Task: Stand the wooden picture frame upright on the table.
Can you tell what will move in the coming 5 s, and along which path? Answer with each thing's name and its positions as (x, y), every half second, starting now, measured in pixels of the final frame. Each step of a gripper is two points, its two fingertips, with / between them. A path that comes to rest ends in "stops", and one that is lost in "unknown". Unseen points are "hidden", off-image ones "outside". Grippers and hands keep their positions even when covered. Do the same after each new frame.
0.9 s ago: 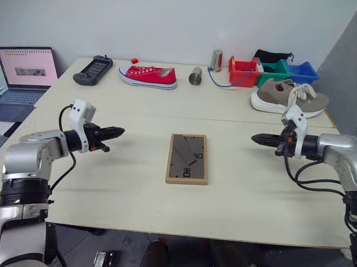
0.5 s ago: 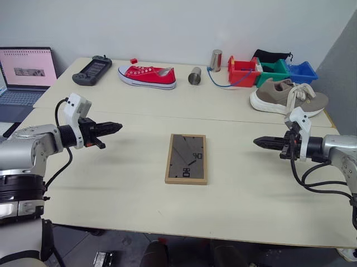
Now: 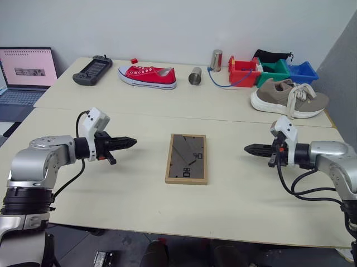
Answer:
wooden picture frame: (187, 159) (187, 159) (187, 159) (189, 159) (181, 157) (185, 160) (184, 160) (179, 160) (178, 158) (173, 147) (173, 136)
left gripper: (137, 141)/(136, 142) (152, 146)/(151, 148) (166, 153)/(163, 155) (175, 158)/(169, 163) (179, 161)/(172, 166) (181, 165)/(174, 170) (181, 167)/(174, 170) (181, 171)/(176, 174) (180, 173)/(176, 176) (173, 164)/(171, 166) (174, 154)/(171, 156)
right gripper: (244, 148)/(245, 150) (232, 150)/(233, 151) (221, 151)/(222, 152) (210, 156)/(211, 158) (198, 154)/(199, 156) (199, 155)/(200, 156) (205, 160)/(206, 162) (199, 161)/(200, 162) (196, 161)/(197, 163) (218, 147)/(219, 149) (195, 135)/(202, 124)

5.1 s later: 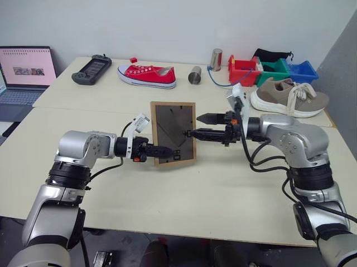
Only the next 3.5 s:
wooden picture frame: (174, 133) (176, 134) (178, 135) (181, 143) (188, 149) (193, 140) (199, 127) (196, 98)
left gripper: (174, 152)/(172, 155) (175, 153)/(173, 155) (177, 155)/(175, 157) (180, 160)/(177, 163) (186, 166)/(183, 168) (181, 156)/(178, 160) (170, 142)/(167, 145) (165, 131)/(150, 121)
right gripper: (188, 133)/(196, 118) (175, 141)/(185, 123) (179, 147)/(186, 126) (209, 148)/(212, 122) (203, 149)/(198, 125) (201, 139)/(196, 125) (203, 127)/(202, 118) (194, 113)/(198, 110)

